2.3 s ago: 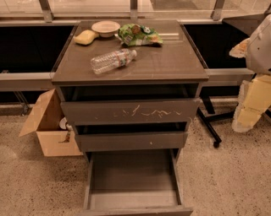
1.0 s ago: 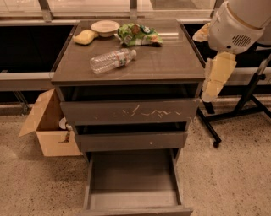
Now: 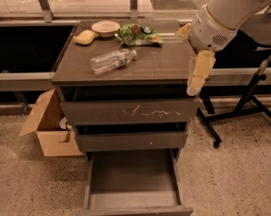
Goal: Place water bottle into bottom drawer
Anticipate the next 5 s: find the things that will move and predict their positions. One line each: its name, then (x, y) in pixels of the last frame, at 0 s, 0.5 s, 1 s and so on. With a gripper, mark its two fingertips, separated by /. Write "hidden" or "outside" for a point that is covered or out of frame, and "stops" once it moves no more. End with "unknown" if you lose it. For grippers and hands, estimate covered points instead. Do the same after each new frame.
gripper with yellow padded fingers: (191, 93)/(175, 36) (177, 86)/(160, 33) (163, 79)/(144, 30) (155, 77)/(138, 31) (150, 76)/(135, 31) (147, 76)/(133, 31) (143, 74)/(129, 31) (139, 73)/(130, 32) (133, 73)/(127, 32) (127, 72)/(123, 32) (121, 72)/(118, 37)

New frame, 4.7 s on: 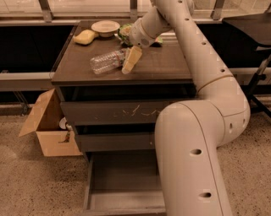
clear plastic water bottle: (112, 61) (112, 61) (112, 61) (111, 61) (111, 60) (107, 58) (103, 55) (104, 57) (103, 64) (97, 83) (94, 96)
gripper with yellow padded fingers: (125, 72)/(122, 32) (119, 73)/(117, 40) (113, 73)/(112, 47) (110, 68)/(110, 51) (109, 66)/(109, 53) (106, 63)/(106, 50) (102, 61)/(103, 46) (103, 63)/(104, 48) (102, 70)/(102, 55) (97, 90)/(97, 73) (93, 103)/(94, 86)

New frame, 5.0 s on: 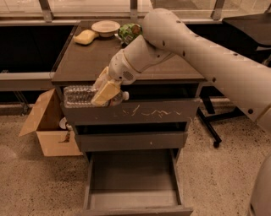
clear plastic water bottle: (94, 96) (95, 102) (98, 116) (103, 136) (109, 157) (110, 161) (113, 174) (115, 187) (116, 193) (122, 195) (127, 197)
gripper with yellow padded fingers: (93, 103)/(94, 86) (94, 109)/(94, 92) (97, 123)/(97, 107) (102, 142)/(102, 127) (107, 163)/(108, 148) (108, 167)/(108, 153) (111, 180)/(111, 167) (113, 193)/(113, 180) (115, 199)/(116, 186) (120, 200)/(121, 188) (124, 201)/(126, 190)

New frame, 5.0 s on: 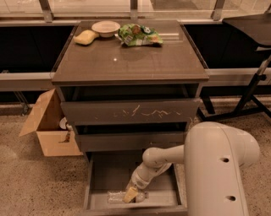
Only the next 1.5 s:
clear plastic water bottle: (127, 197) (129, 194) (133, 191) (136, 192)
gripper with yellow padded fingers: (124, 201)/(126, 190) (128, 199)/(129, 188) (131, 196)/(133, 186) (133, 195)/(135, 186)

